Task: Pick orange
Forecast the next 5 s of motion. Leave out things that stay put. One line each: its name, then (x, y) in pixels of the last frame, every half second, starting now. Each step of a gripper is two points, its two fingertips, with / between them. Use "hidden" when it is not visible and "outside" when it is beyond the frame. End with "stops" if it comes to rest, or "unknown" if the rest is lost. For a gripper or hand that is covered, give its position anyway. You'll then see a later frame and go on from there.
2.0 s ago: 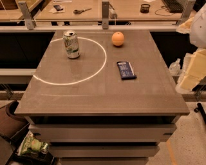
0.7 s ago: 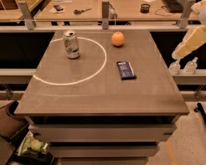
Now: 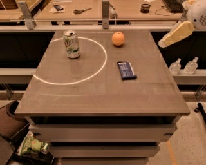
robot gripper with yellow fingers: (161, 44)/(183, 5) (151, 42)/(171, 9) (145, 43)/(164, 11) (135, 47)/(155, 18) (127, 49)/(146, 22) (121, 47)/(139, 21) (117, 45)/(135, 20) (114, 46)/(131, 23) (112, 47)/(129, 26) (111, 48)/(128, 30) (110, 47)/(124, 32)

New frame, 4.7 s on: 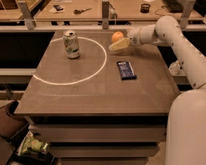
robot gripper with yellow fingers: (110, 48)/(127, 31) (110, 47)/(123, 33) (109, 45)/(118, 35) (108, 44)/(115, 36) stops

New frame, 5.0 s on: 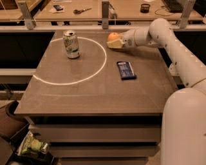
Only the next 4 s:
orange: (114, 39) (114, 39) (114, 39) (114, 38) (115, 35) (116, 31) (117, 25) (118, 18) (118, 8)
robot gripper with yellow fingers: (108, 44)/(115, 36) (108, 44)/(115, 36) (108, 44)/(115, 36) (108, 43)/(114, 35) (108, 40)/(115, 32) (109, 37)/(116, 29) (110, 32)/(118, 23) (111, 25)/(119, 16) (111, 16)/(119, 7)

